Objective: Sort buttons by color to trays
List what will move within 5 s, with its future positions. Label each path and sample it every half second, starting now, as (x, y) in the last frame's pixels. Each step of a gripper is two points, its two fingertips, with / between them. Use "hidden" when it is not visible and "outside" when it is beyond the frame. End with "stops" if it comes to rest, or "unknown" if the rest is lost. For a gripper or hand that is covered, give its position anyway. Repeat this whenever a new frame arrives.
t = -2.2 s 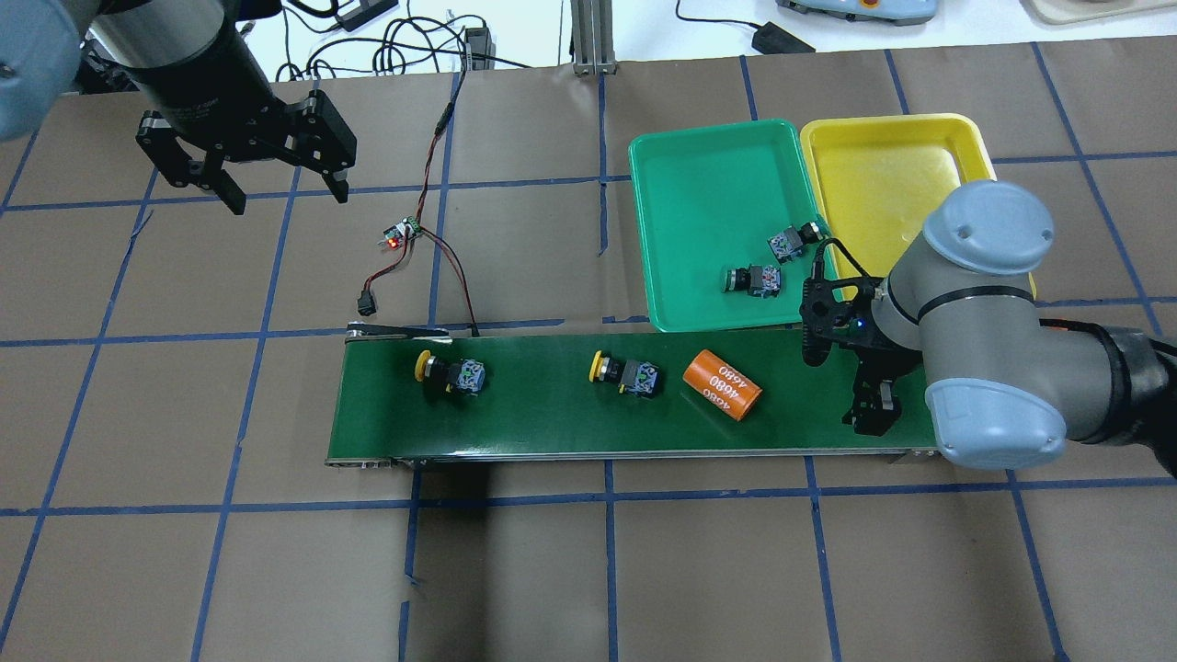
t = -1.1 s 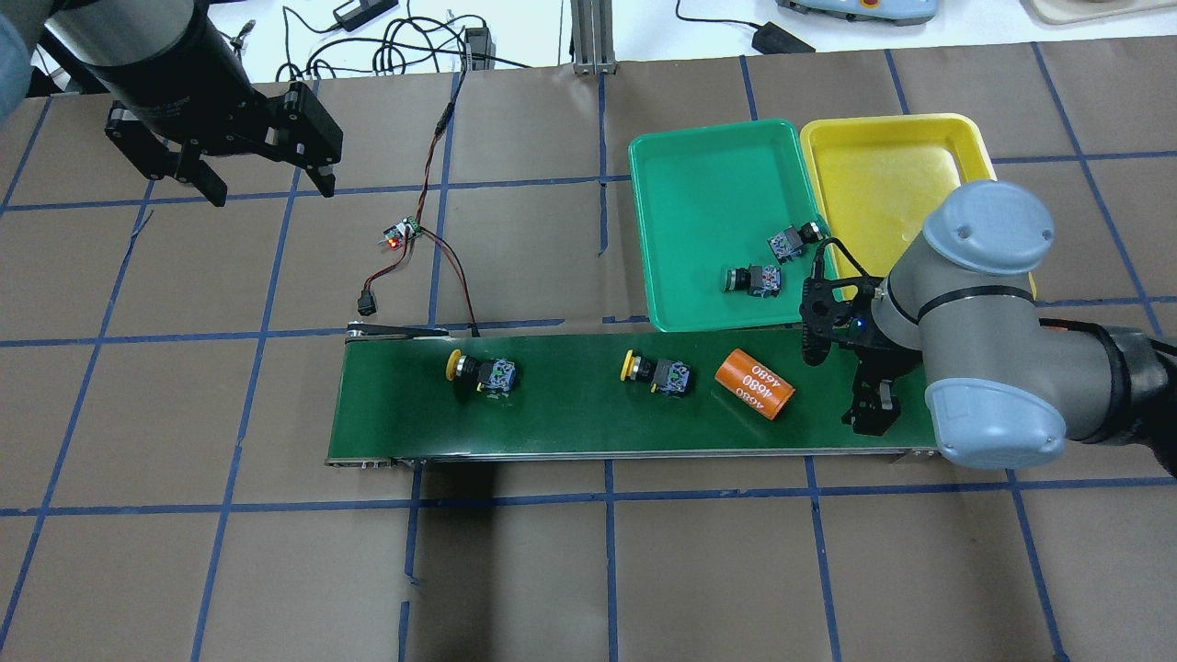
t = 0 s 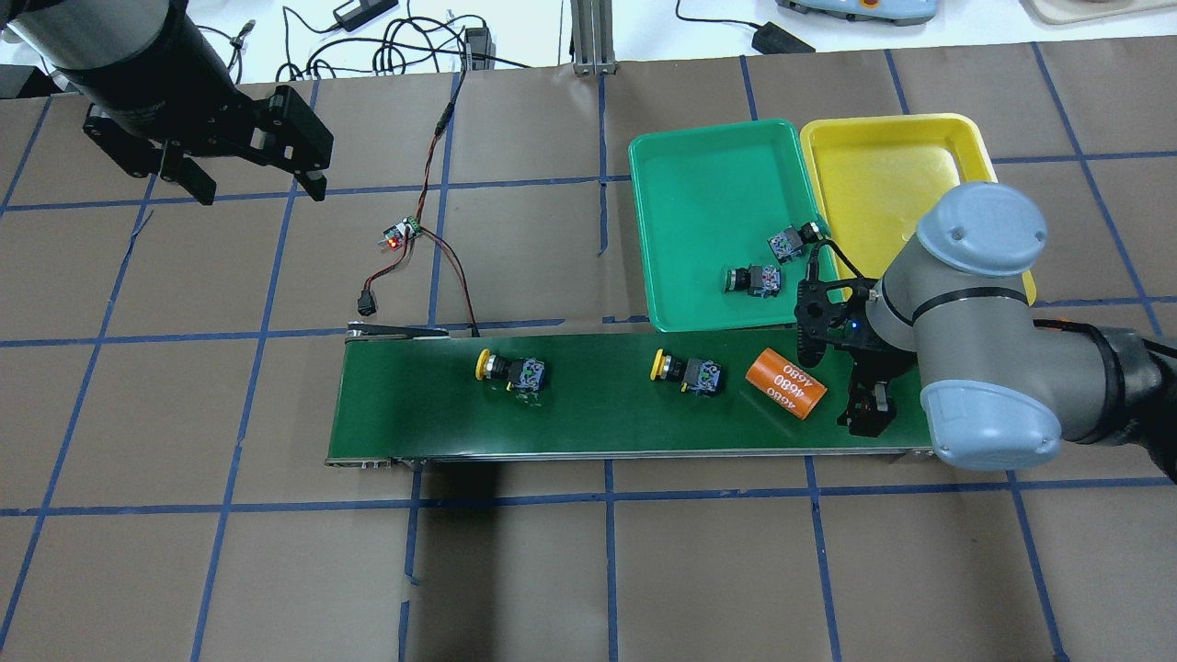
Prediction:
yellow push button: (686, 371) (701, 371) (715, 371) (728, 371) (744, 370) (759, 370) (774, 370) (789, 370) (803, 371) (817, 373) (828, 343)
yellow push button: (511, 371) (525, 371) (538, 370) (552, 370) (567, 370) (582, 369) (596, 369) (611, 368) (626, 368) (642, 368) (657, 368)
orange cylinder marked 4680: (785, 383) (799, 383) (812, 383) (827, 383) (841, 383) (855, 383) (870, 384) (884, 386) (900, 386) (915, 386) (932, 386)
robot's right gripper: (844, 417)/(842, 349) (843, 418)/(842, 350) (843, 418)/(842, 350) (843, 418)/(842, 350) (843, 418)/(842, 350) (843, 418)/(842, 350) (843, 418)/(842, 350) (843, 418)/(842, 350) (840, 418)/(838, 350) (832, 415)/(831, 350) (831, 395)/(831, 364)

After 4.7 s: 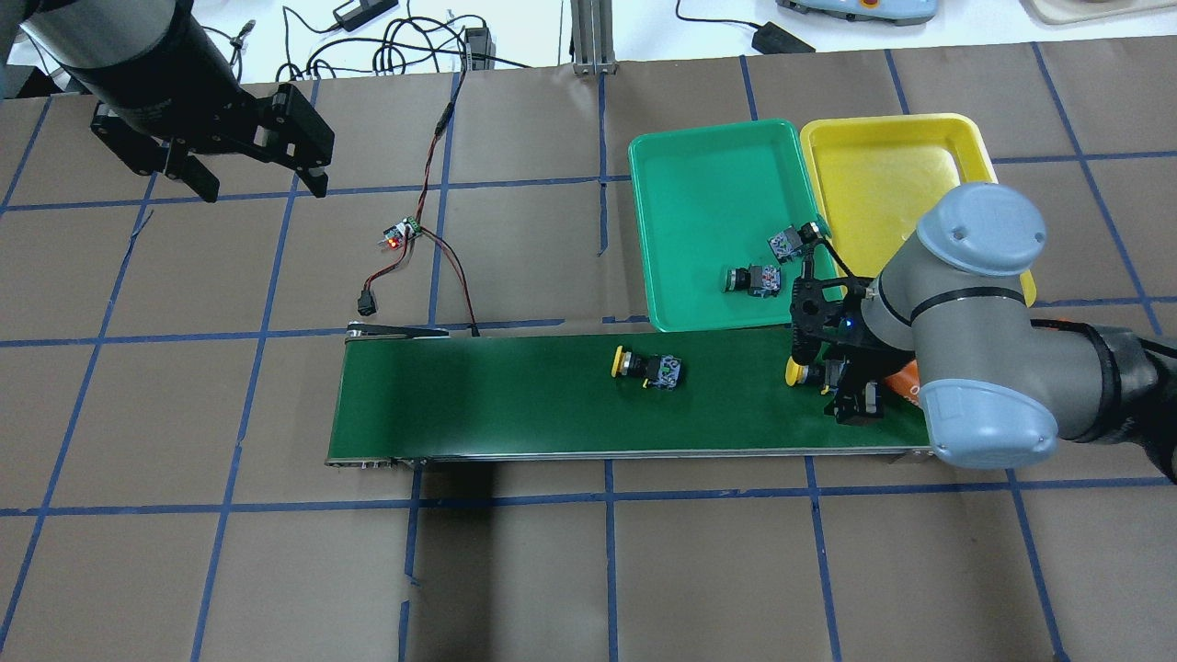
yellow push button: (822, 373) (831, 329) (842, 282) (884, 246) (882, 261) (875, 269) hidden hidden hidden hidden hidden
yellow push button: (647, 368) (662, 368) (676, 368) (691, 366) (707, 366) (722, 366) (737, 365) (752, 364) (768, 364) (783, 363) (795, 365)
orange cylinder marked 4680: (919, 386) (939, 386) (958, 386) (974, 385) (989, 384) (1016, 386) (1060, 395) (1095, 415) (1126, 437) (1152, 453) (1158, 447)
robot's right gripper: (831, 410)/(830, 356) (832, 385)/(831, 354) (845, 300)/(846, 269) (892, 255)/(891, 227) (887, 266)/(886, 229) (861, 322)/(857, 258) (832, 375)/(827, 307) (821, 384)/(813, 316) (820, 392)/(812, 324) (817, 399)/(810, 331) (814, 388)/(811, 351)

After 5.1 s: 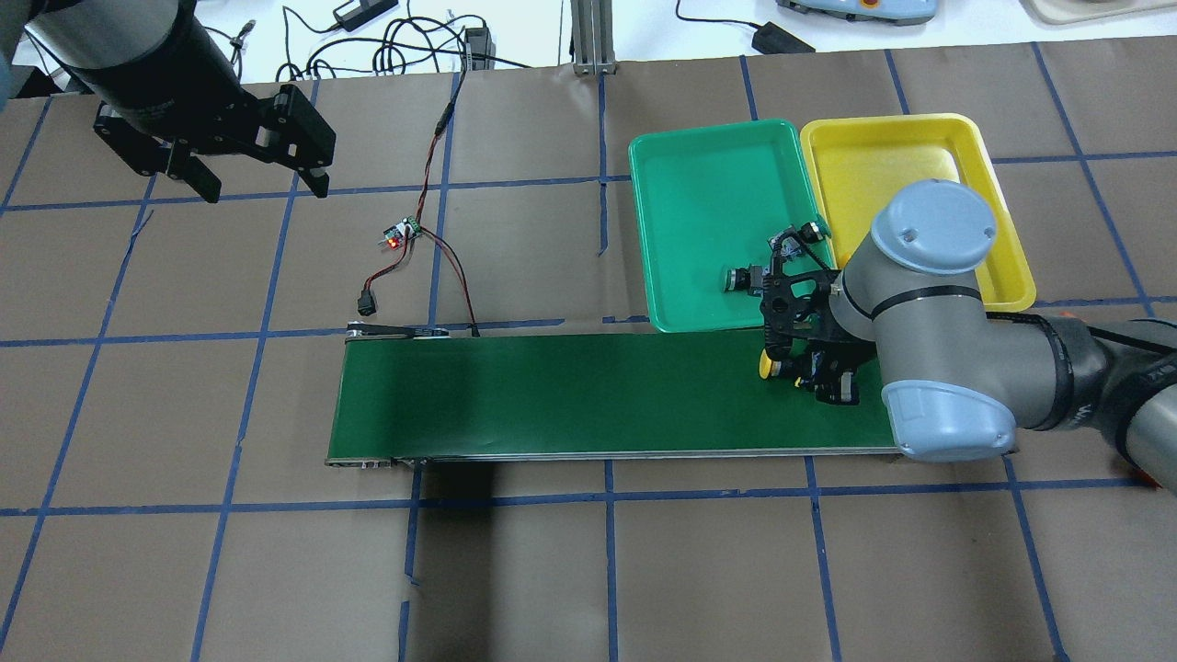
yellow push button: (796, 366) (806, 302) (852, 241) (906, 243) stops
robot's right gripper: (813, 384)/(811, 352) (826, 329)/(825, 299) (889, 245)/(887, 217) (931, 244)/(924, 212) (939, 253)/(928, 194) (882, 255)/(880, 192) (792, 277)/(799, 208) (775, 237)/(794, 165) (795, 218)/(816, 142) (789, 230)/(830, 164) (760, 212)/(852, 190)

